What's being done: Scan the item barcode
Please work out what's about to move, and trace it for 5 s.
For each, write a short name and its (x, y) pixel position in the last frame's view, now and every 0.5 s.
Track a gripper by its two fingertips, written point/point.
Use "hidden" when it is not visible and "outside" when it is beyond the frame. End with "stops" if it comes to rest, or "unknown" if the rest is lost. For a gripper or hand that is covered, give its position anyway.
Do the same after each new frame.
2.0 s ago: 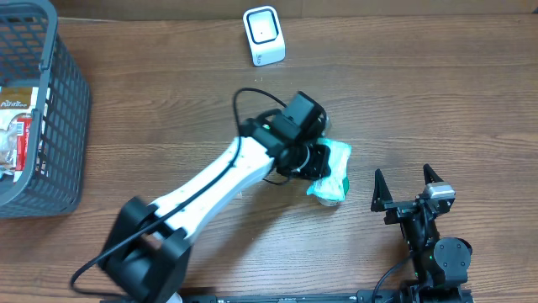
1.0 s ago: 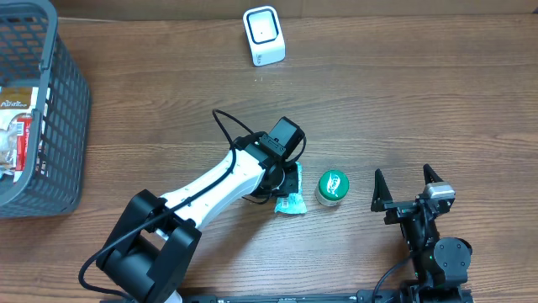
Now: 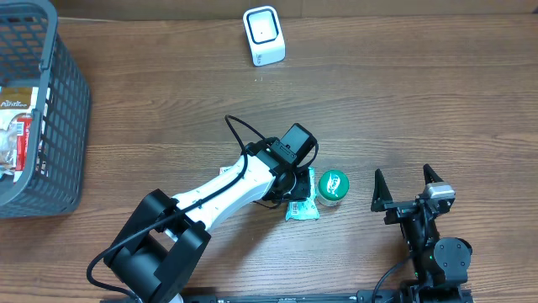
robot's left gripper: (292, 196)/(303, 195) (269, 168)/(290, 166) (209, 164)/(229, 160) (159, 84)/(196, 79) outside/(42, 20) outside outside/(26, 117) outside/(37, 129) (8, 148)/(49, 135) (31, 150)/(52, 142) (40, 148)/(45, 145)

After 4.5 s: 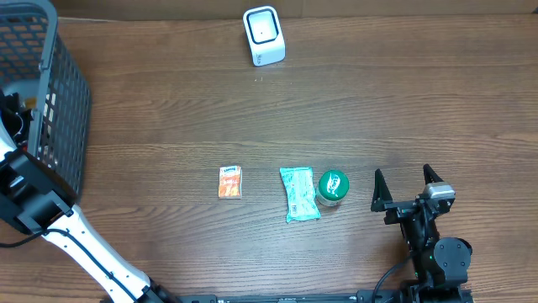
small orange pack: (230, 182) (230, 182) (230, 182) (230, 182) (230, 182) (230, 182) (230, 182) (230, 182) (230, 182) (251, 178) (261, 176)
brown and white snack pouch: (24, 131) (22, 128) (21, 126) (11, 110) hidden (24, 82) (113, 114) (157, 147) (200, 180) (233, 180) (235, 173)
red stick sachet: (24, 146) (26, 144) (29, 142) (16, 131) hidden (27, 119) (120, 150) (161, 175) (203, 200) (232, 200) (232, 195)
robot's left gripper: (31, 150)/(52, 142) (40, 148)/(45, 145) (38, 138)/(42, 135) (16, 118)/(19, 116) outside (10, 76)/(13, 74) (128, 124)/(130, 122) (191, 178)/(193, 177) (209, 194)/(211, 193) (243, 183)/(245, 182) (249, 185)/(251, 184)

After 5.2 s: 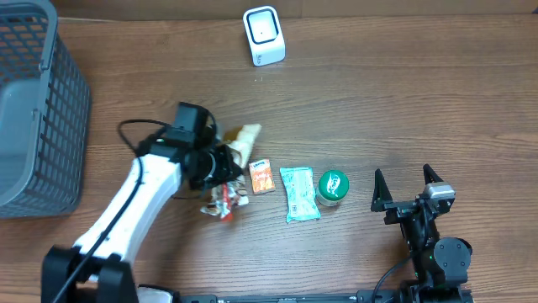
brown and white snack pouch: (227, 169) (213, 174) (207, 179) stops
red stick sachet: (225, 192) (214, 196) (210, 198) (209, 199) (209, 199) (209, 201) (207, 202) (198, 189) (198, 181) stops
robot's left gripper: (232, 175)/(234, 174) (212, 181)/(214, 181) (199, 184)/(225, 179) (199, 181)/(216, 177) (195, 192)/(211, 186) (202, 200)/(210, 196) (204, 201)/(205, 201) (195, 182)/(195, 182) (194, 176)/(198, 175) (179, 198)/(208, 188) (191, 207)/(227, 201)

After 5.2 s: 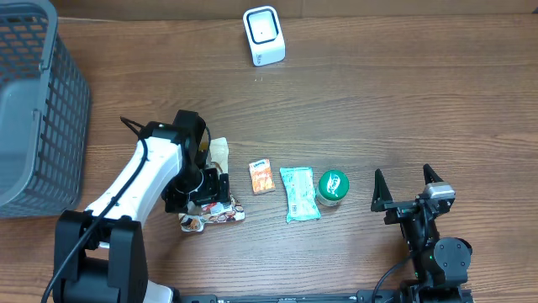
red stick sachet: (198, 180) hidden hidden hidden (204, 168) stops
robot's left gripper: (190, 212)/(227, 205) (190, 220)/(224, 212) (199, 210)/(211, 207) (208, 223)/(208, 223) (200, 223)/(200, 223) (194, 168)/(196, 167) (140, 164)/(181, 149) stops

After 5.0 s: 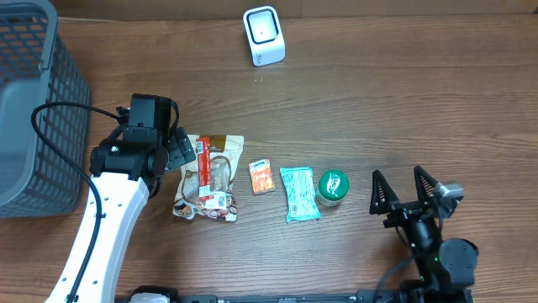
robot's right gripper: (377, 174)/(416, 169) (412, 152)/(458, 152) (370, 124)/(408, 136) (334, 147)/(367, 162) (313, 173)/(351, 181) (313, 183)/(353, 189) (318, 185)/(348, 190) (319, 180)/(348, 185) (318, 185)/(350, 191) (320, 185)/(344, 189) (317, 172)/(343, 177)

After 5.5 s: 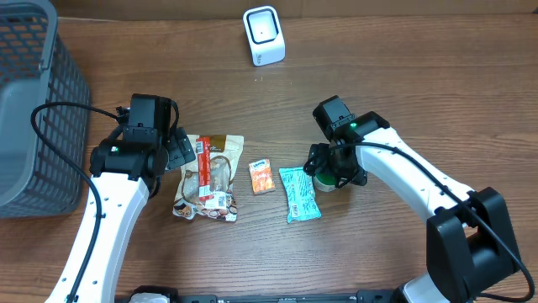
robot's right gripper: (315, 173)/(348, 178) (317, 177)/(347, 182) (325, 177)/(355, 179) (323, 182)/(351, 184) (323, 180)/(350, 180) (322, 180)/(350, 179) (320, 180)/(352, 179) (319, 180)/(353, 179) (318, 182)/(350, 179) (319, 182)/(348, 179) (324, 186)/(350, 183)

